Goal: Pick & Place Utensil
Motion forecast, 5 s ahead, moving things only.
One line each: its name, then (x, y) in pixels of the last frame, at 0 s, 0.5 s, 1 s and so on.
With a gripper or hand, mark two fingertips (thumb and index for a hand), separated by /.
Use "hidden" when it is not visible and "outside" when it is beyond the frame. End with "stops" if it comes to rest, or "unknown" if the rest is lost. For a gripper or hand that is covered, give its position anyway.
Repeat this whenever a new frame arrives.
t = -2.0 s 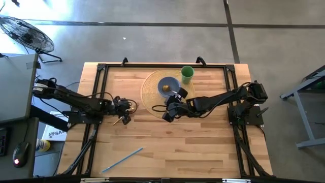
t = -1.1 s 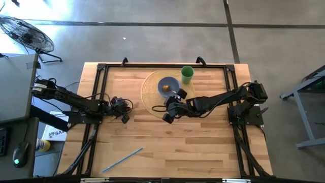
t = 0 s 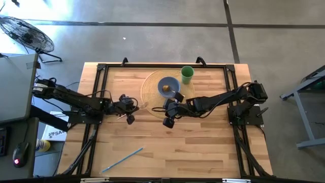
gold fork: (133, 111) (143, 101) (151, 92) (154, 84) (155, 82) (159, 84) (161, 86) stops
robot's left gripper: (139, 108)/(139, 108) (147, 100)/(147, 100) (158, 88)/(158, 88) (159, 83)/(159, 83) (161, 80)/(161, 80) (164, 80)/(164, 80) (166, 86)/(166, 86) stops
robot's right gripper: (163, 110)/(164, 108) (162, 110)/(163, 107) (162, 110)/(163, 107) (161, 110)/(162, 107) (158, 114)/(158, 111) (172, 118)/(173, 114) (182, 114)/(183, 111) stops

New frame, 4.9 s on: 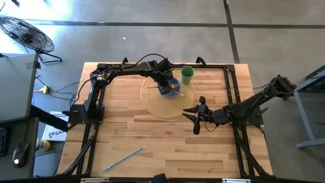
blue straw: (122, 160) (122, 160) (122, 160) (122, 160) (122, 160) (122, 160) (122, 160) (122, 159) (127, 149) (133, 139) (147, 120)
robot's left gripper: (168, 86)/(168, 86) (170, 85)/(170, 86) (169, 84)/(170, 85) (160, 96)/(160, 97) (144, 134)/(143, 136) (140, 143)/(139, 146) (138, 149)/(138, 155) (138, 145)/(139, 151) (138, 144)/(138, 144) (145, 138)/(145, 138) (157, 118)/(157, 118)
robot's right gripper: (182, 114)/(183, 111) (182, 114)/(183, 111) (182, 114)/(183, 111) (182, 116)/(183, 113) (182, 117)/(183, 114) (182, 118)/(182, 114) (178, 124)/(178, 121) (182, 134)/(182, 131) (183, 136)/(182, 133) (183, 136)/(183, 133) (182, 131)/(183, 128)

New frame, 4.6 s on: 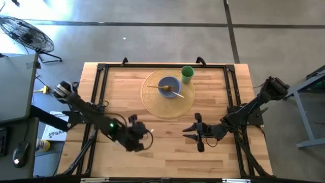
blue straw: (134, 137) (150, 115) (167, 93) (182, 72) (186, 60) (188, 65) (183, 69) (180, 71) stops
robot's left gripper: (147, 133)/(147, 133) (161, 113)/(161, 113) (176, 87)/(176, 87) (185, 65)/(185, 65) (190, 46)/(190, 46) (193, 54)/(193, 54) (185, 52)/(186, 57) (165, 51)/(167, 57) (153, 66)/(154, 72) (141, 74)/(142, 78) (135, 81)/(136, 86)
robot's right gripper: (183, 135)/(183, 132) (182, 131)/(182, 127) (182, 129)/(182, 126) (182, 131)/(182, 127) (182, 131)/(182, 127) (182, 131)/(182, 127) (182, 130)/(182, 127) (182, 130)/(182, 126) (182, 129)/(182, 125) (180, 127)/(180, 124) (184, 113)/(183, 110)

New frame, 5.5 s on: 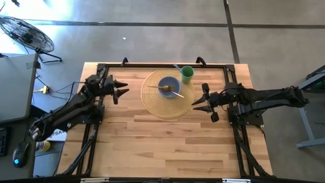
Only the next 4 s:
human hand: outside outside outside outside outside outside (32, 156)/(12, 153) (29, 154)/(18, 149) (29, 155)/(19, 149)
robot's left gripper: (128, 85)/(129, 89) (127, 91)/(128, 96) (129, 97)/(129, 102) stops
robot's right gripper: (193, 108)/(192, 105) (194, 110)/(193, 107) (204, 106)/(203, 102) stops

